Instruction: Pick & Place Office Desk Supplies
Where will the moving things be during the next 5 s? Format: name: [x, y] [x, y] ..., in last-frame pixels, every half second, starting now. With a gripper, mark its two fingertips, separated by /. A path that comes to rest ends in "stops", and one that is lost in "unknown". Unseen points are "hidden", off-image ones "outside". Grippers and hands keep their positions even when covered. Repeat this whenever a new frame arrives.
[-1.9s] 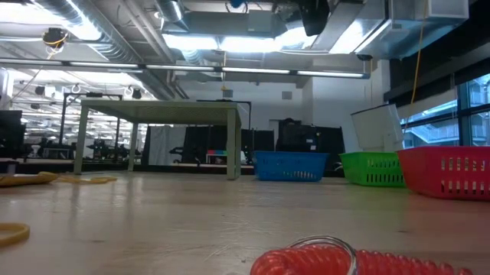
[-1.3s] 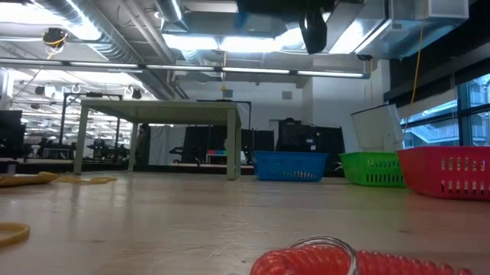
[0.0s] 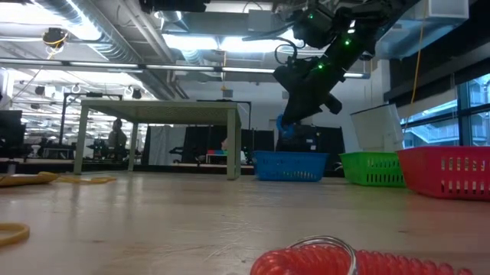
black tape roll: hidden hidden hidden hidden hidden hidden hidden [157, 23] [209, 14] [240, 12] [240, 16]
robot's left gripper: [206, 9]/[210, 1] [198, 21]/[201, 10] [89, 74]/[77, 50] outside outside outside outside [46, 67]/[45, 67] [237, 9]/[237, 9] [245, 19]/[245, 18] [238, 21]/[239, 21]
robot's right gripper: [282, 123]/[285, 124] [279, 122]/[288, 125] [275, 106]/[284, 111] [273, 93]/[279, 99] [274, 89]/[279, 95] [274, 89]/[279, 96] [274, 89]/[279, 96] [274, 89]/[279, 95] [269, 83]/[275, 91] [252, 53]/[256, 64] [253, 35]/[249, 37]

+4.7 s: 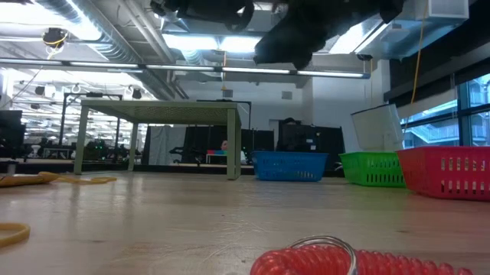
black tape roll: [238, 15] [241, 17] [243, 19] [248, 22] [265, 35] [294, 62] [343, 111] [372, 144] hidden hidden hidden
robot's left gripper: [237, 21]/[238, 21] [239, 23]/[239, 22] [244, 26]/[244, 26] [244, 26]/[245, 26] [240, 24]/[248, 21] [228, 13]/[242, 9] [225, 5]/outside [225, 6]/outside [236, 17]/[247, 6] [154, 119]/[151, 117] [48, 141]/[43, 145]
robot's right gripper: [255, 50]/[255, 60] [248, 15]/[245, 16] [247, 11]/[246, 11] [248, 17]/[249, 17] [249, 19]/[249, 19] [299, 60]/[299, 60] [363, 117]/[363, 116] [373, 146]/[375, 145] [366, 147]/[375, 144] [338, 117]/[350, 118] [326, 95]/[337, 98]

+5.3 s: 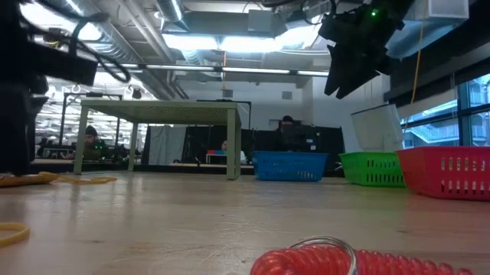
yellow and green crayon box: [23, 180] [23, 180] [24, 179] [26, 179] [30, 177] [60, 137] [127, 87] [202, 37] [213, 33] [223, 30] [233, 26]
yellow rubber band: [77, 180] [77, 180] [78, 180] [79, 180] [81, 180] [93, 183] [97, 185] stops
robot's left gripper: [30, 163]/[23, 176] [30, 175]/[27, 191] [21, 179]/[18, 189] [14, 182]/[14, 185] [2, 181]/[2, 181] [58, 103]/[57, 103] [148, 24]/[148, 24] outside outside outside outside
robot's right gripper: [327, 94]/[337, 98] [326, 94]/[337, 98] [320, 90]/[332, 96] [319, 90]/[331, 95] [319, 90]/[331, 95] [319, 89]/[330, 95] [296, 56]/[303, 66] [248, 51]/[255, 61] [234, 30]/[243, 45] stops

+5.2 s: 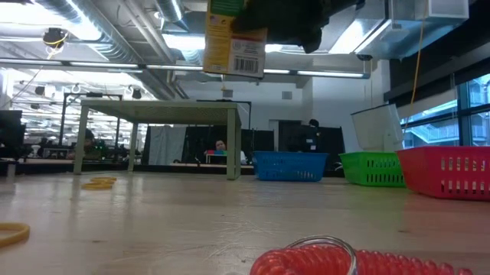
yellow and green crayon box: [237, 24] [234, 21] [234, 31] [336, 78] [401, 107] [420, 108] [453, 111] [485, 113] [485, 123] [485, 143] [481, 157]
red plastic basket: [450, 173] [450, 173] [450, 173] [453, 173] [459, 173] [465, 173] stops
robot's left gripper: outside outside outside outside [209, 0]/outside [207, 2]/[209, 0] outside outside outside outside outside
robot's right gripper: [233, 30]/[242, 42] [236, 33]/[237, 35] [235, 41]/[236, 44] [319, 81]/[319, 83] [416, 115]/[416, 115] [408, 94]/[408, 95] [463, 98]/[463, 99] outside outside outside outside

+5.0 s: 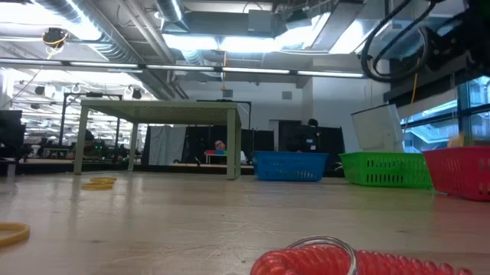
tangle of yellow rubber bands: hidden hidden hidden hidden hidden hidden hidden hidden hidden [334, 69] [353, 106]
robot's left gripper: outside [179, 6]/[179, 5] outside outside outside outside outside outside outside outside outside
robot's right gripper: outside outside outside outside outside outside outside outside [297, 15]/[297, 15] [334, 60]/[334, 60] [363, 106]/[363, 106]

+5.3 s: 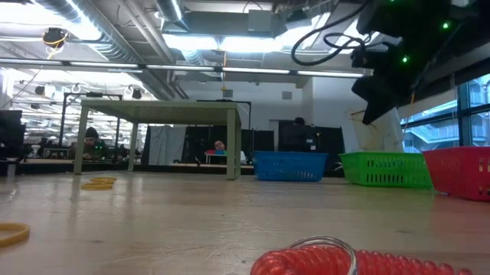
yellow rubber band: [97, 186] [97, 186] [97, 186] [97, 186] [97, 186] [97, 186] [98, 186] [105, 182] [131, 162] [175, 102] [219, 42]
yellow rubber band: [103, 180] [103, 180] [103, 180] [103, 180] [103, 180] [103, 180] [103, 180] [104, 180] [109, 181] [167, 119] [224, 58]
robot's left gripper: outside outside outside [142, 13]/[140, 15] [97, 106]/[76, 111] [92, 170]/[75, 175] [96, 199]/[82, 202] [106, 201]/[106, 201] [138, 155]/[138, 155] [200, 33]/[200, 33] outside
robot's right gripper: [364, 123]/[364, 122] [362, 132]/[363, 131] [356, 132]/[366, 130] [323, 77]/[335, 81] [314, 53]/[323, 65] [315, 50]/[324, 65] [315, 50]/[323, 64] [315, 50]/[323, 64] [315, 50]/[323, 64] [313, 47]/[321, 62] [298, 36]/[305, 52]

